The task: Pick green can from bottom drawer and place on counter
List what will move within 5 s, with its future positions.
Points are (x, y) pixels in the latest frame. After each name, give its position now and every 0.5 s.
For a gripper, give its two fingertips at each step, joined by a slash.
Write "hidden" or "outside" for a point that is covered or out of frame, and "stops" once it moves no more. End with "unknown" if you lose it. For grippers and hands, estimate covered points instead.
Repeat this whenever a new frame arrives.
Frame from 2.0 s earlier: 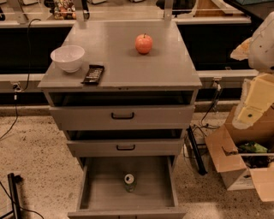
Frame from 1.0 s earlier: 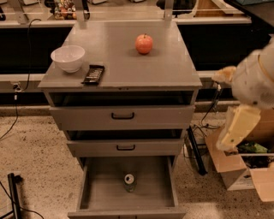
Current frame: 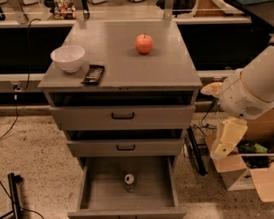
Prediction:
robot gripper: (202, 91)/(214, 157) (194, 116)/(203, 174) (186, 144)/(186, 199) (177, 163)/(169, 217) (163, 161)/(158, 216) (144, 165)/(136, 214) (138, 170)/(128, 217) (138, 162)/(125, 209) (141, 160)/(126, 204) (143, 162)/(127, 202) (142, 163)/(126, 202)

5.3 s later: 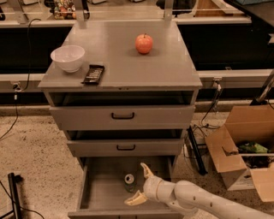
green can: (130, 183) (130, 183) (130, 183) (130, 183) (130, 183) (130, 183) (128, 184) (129, 178) (132, 177) (135, 178) (138, 179)
robot gripper: (141, 163)/(125, 202) (148, 165)/(131, 199) (150, 165)/(133, 199) (143, 166)/(128, 199) (138, 169)/(125, 197) (134, 173)/(124, 192) (131, 175)/(123, 187) (132, 169)/(125, 182) (134, 168)/(128, 182) (137, 168)/(132, 184) (139, 169)/(136, 186)

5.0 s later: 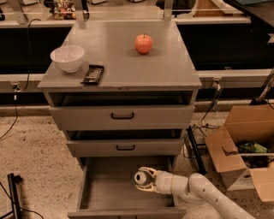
green can: (138, 179) (144, 175) (150, 171) (158, 150) (166, 128) (165, 107) (162, 89) (158, 79) (153, 69) (155, 67) (157, 65)
robot gripper: (139, 169)/(136, 186) (144, 163)/(142, 182) (149, 157)/(149, 179) (156, 136)/(157, 158) (163, 115)/(165, 136) (163, 93)/(167, 114) (157, 74)/(163, 95) (154, 63)/(158, 84) (151, 52)/(154, 74) (154, 51)/(154, 71) (157, 50)/(155, 68)

